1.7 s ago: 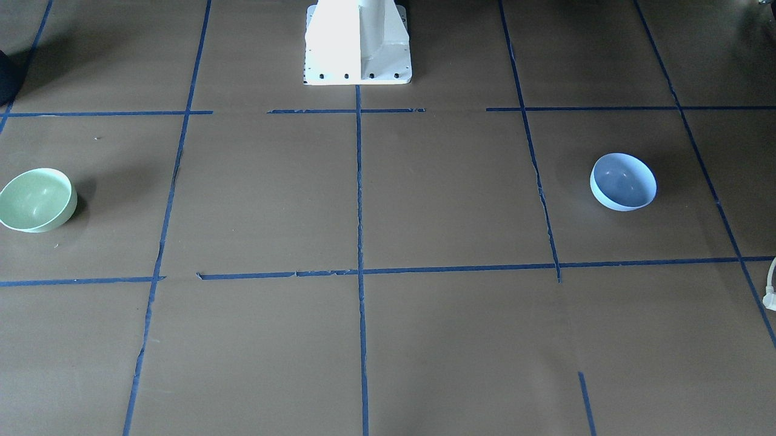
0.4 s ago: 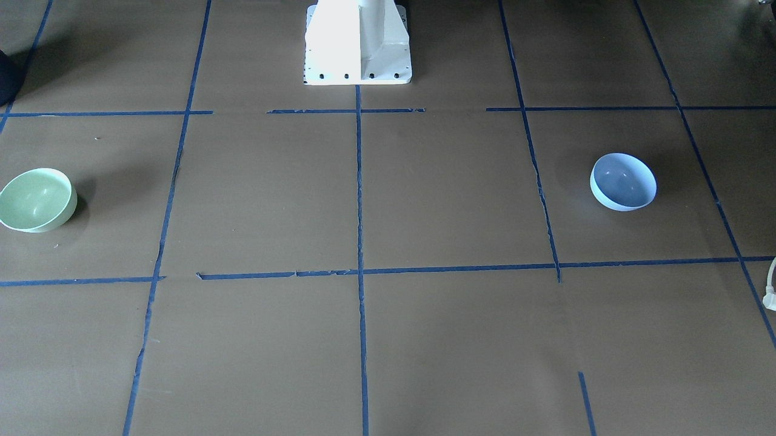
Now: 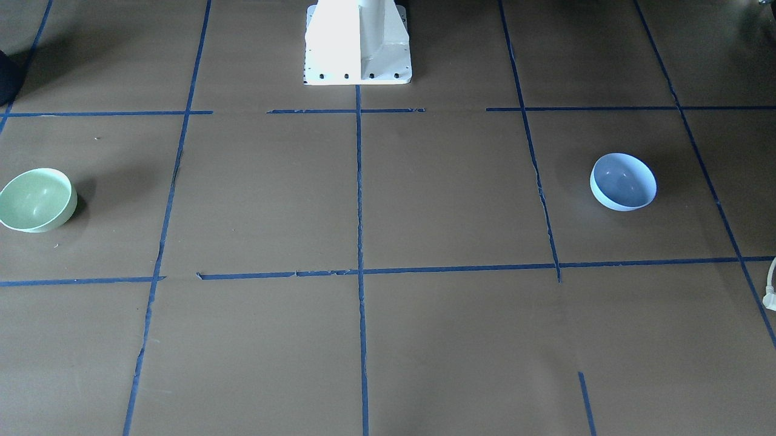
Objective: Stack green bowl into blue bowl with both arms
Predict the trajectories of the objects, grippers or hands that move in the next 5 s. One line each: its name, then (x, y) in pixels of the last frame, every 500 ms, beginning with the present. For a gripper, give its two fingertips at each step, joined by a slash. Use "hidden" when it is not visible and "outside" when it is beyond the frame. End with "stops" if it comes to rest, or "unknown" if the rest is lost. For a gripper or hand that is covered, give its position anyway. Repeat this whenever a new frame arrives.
blue bowl: (623, 182) (623, 182) (623, 182) (623, 182) (623, 182) (618, 182) (575, 181) (490, 179) (393, 175) (358, 176) (360, 181)
robot's left gripper: outside outside/(747, 145) (722, 165)/(686, 162) (682, 183)/(650, 184) (651, 183)/(625, 184) (635, 183)/(631, 183) (610, 177)/(609, 177) (492, 175)/(491, 176) (393, 168)/(391, 168) (386, 173)/(384, 173) (411, 176)/(387, 180)

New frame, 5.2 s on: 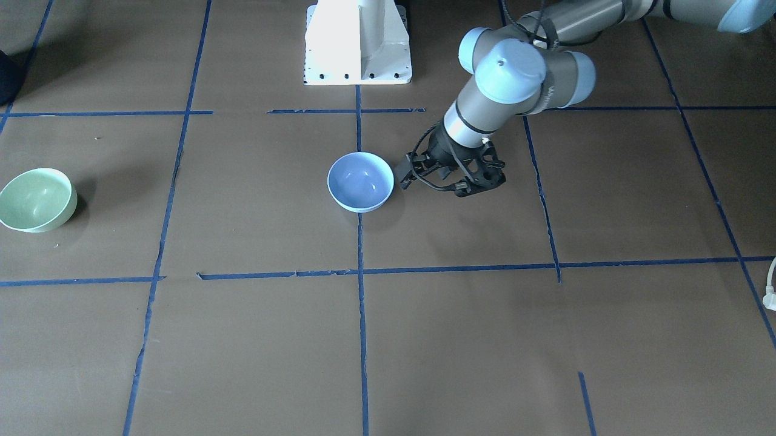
green bowl: (38, 200) (38, 200) (38, 200) (38, 200) (38, 200) (40, 195) (46, 182) (150, 182) (260, 183) (337, 180) (352, 171)
robot's left gripper: (435, 177)/(403, 185) (505, 174)/(468, 182) (575, 155)/(535, 160) (620, 138)/(579, 142) (625, 137)/(584, 142) (626, 138)/(585, 144) (625, 136)/(584, 142) (636, 140)/(596, 148) (666, 163)/(624, 176) (708, 178)/(660, 188) (724, 182)/(675, 192)
robot's right gripper: outside outside outside (9, 196)/outside (22, 198)/outside (24, 201)/(5, 203) (26, 191)/(25, 191) (86, 202)/(85, 202) (223, 202)/(221, 202) (321, 186)/(319, 186) (333, 175)/(331, 175)

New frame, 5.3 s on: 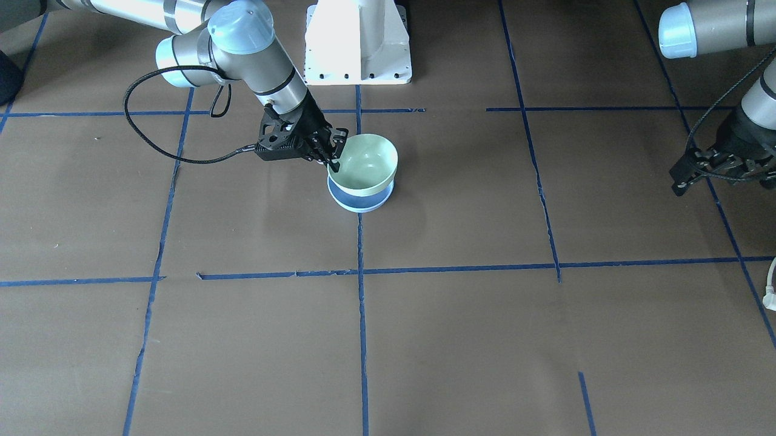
robot's left gripper: (725, 182)/(676, 192) (725, 183)/(676, 193) (726, 185)/(677, 196) (755, 186)/(702, 193) outside/(751, 180) outside outside outside outside outside outside
robot's right gripper: (334, 171)/(332, 171) (337, 172)/(331, 172) (338, 181)/(303, 183) (271, 201)/(227, 204) (128, 215)/(75, 223) outside outside outside outside stops

